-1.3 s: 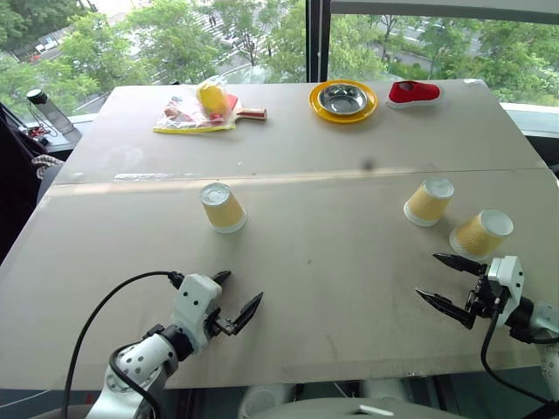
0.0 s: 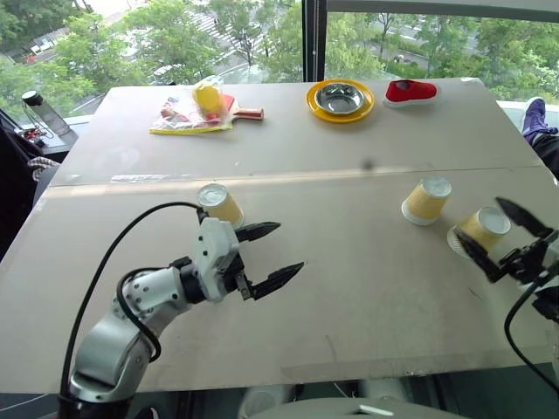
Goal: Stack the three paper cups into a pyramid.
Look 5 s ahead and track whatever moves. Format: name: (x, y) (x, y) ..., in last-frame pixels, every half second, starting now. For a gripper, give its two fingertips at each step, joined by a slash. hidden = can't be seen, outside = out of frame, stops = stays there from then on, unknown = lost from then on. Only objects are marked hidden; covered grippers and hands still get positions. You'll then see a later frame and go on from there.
yellow paper cup: (478, 233) (475, 232) (466, 235) (425, 240) (330, 207) (293, 194) stops
yellow paper cup: (425, 201) (423, 200) (422, 200) (420, 199) (416, 197) (414, 196) (413, 196) (413, 196) (377, 193) (343, 193) (337, 193)
yellow paper cup: (221, 209) (218, 209) (217, 209) (215, 210) (209, 213) stops
left gripper: (281, 224)/(305, 263) (297, 217)/(313, 263) (296, 223)/(311, 271) (271, 229)/(289, 272) (222, 218)/(250, 247) (228, 207)/(257, 236) (271, 198)/(294, 234) (298, 194)/(317, 233) (270, 207)/(295, 239) (239, 216)/(271, 238) (232, 216)/(267, 234)
right gripper: (452, 229)/(495, 197) (462, 223)/(507, 204) (457, 232)/(493, 220) (420, 239)/(447, 222) (321, 210)/(344, 187) (313, 196)/(336, 175) (365, 191)/(394, 179) (398, 187)/(428, 181) (365, 185)/(392, 177) (333, 189)/(357, 178) (332, 204)/(356, 188)

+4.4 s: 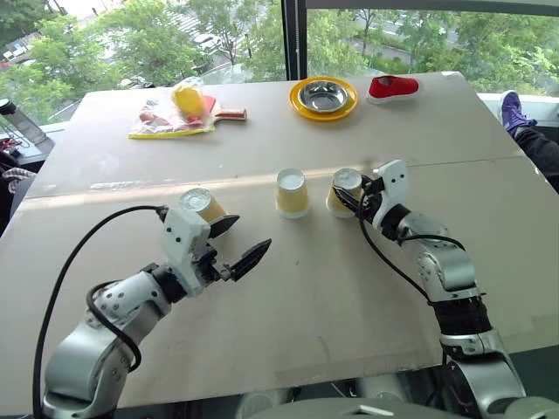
yellow paper cup: (344, 193) (338, 193) (332, 192) stops
yellow paper cup: (205, 214) (207, 213) (208, 213) (209, 212) (211, 211) (213, 209) (216, 202) (254, 160) (308, 137) (311, 151) (311, 157)
left gripper: (240, 216)/(272, 239) (234, 216)/(268, 235) (227, 216)/(264, 231) (217, 213)/(258, 223) (196, 203)/(238, 208) (181, 196)/(223, 196) (191, 189)/(225, 187) (234, 139)/(267, 147) (299, 106)/(323, 127) (306, 119)/(327, 143) (308, 124)/(330, 153)
right gripper: (333, 186)/(357, 175) (332, 201)/(357, 186) (332, 215)/(356, 196) (340, 237)/(362, 213) (350, 242)/(369, 209) (358, 245)/(375, 205) (359, 241)/(377, 202) (371, 230)/(392, 193) (389, 218)/(416, 182) (393, 214)/(423, 179) (395, 207)/(424, 172)

